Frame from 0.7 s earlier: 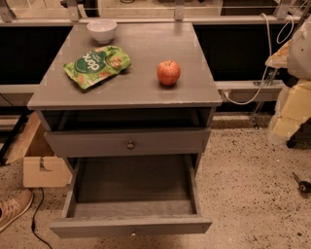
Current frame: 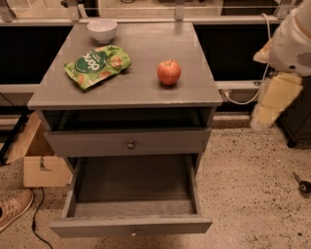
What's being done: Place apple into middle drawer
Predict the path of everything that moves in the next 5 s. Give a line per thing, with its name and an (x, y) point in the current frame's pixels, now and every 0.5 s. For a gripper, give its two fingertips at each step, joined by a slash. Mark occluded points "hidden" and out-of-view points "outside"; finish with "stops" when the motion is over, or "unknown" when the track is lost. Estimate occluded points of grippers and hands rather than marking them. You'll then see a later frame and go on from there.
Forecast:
red apple: (169, 73) (169, 73) (169, 73) (169, 73) (169, 73) (169, 73) (168, 73) (165, 74) (163, 72) (172, 73) (187, 95)
robot gripper with yellow padded fingers: (258, 127)/(255, 58) (241, 118)/(243, 55) (224, 109)/(231, 52) (202, 97)/(215, 48) (180, 89)/(197, 47) (166, 85)/(185, 49) (161, 83)/(175, 55) (155, 81)/(164, 63) (154, 79)/(160, 62) (163, 82)/(169, 61) (179, 105)/(184, 81)

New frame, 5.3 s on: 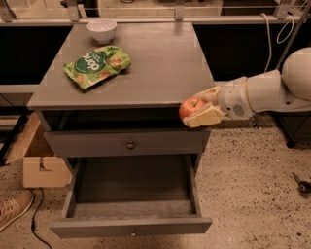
red apple: (193, 112) (192, 119) (189, 148) (181, 172) (168, 180) (160, 186) (160, 184) (160, 182) (158, 182) (156, 184) (160, 191)
robot gripper with yellow padded fingers: (186, 123)/(191, 99) (185, 129)/(190, 106) (181, 157)/(187, 135) (174, 181)/(180, 160) (161, 188)/(167, 170) (152, 193)/(159, 176) (153, 191)/(160, 174) (152, 189)/(160, 173) (150, 188)/(158, 173) (148, 189)/(156, 175) (148, 193)/(164, 173)

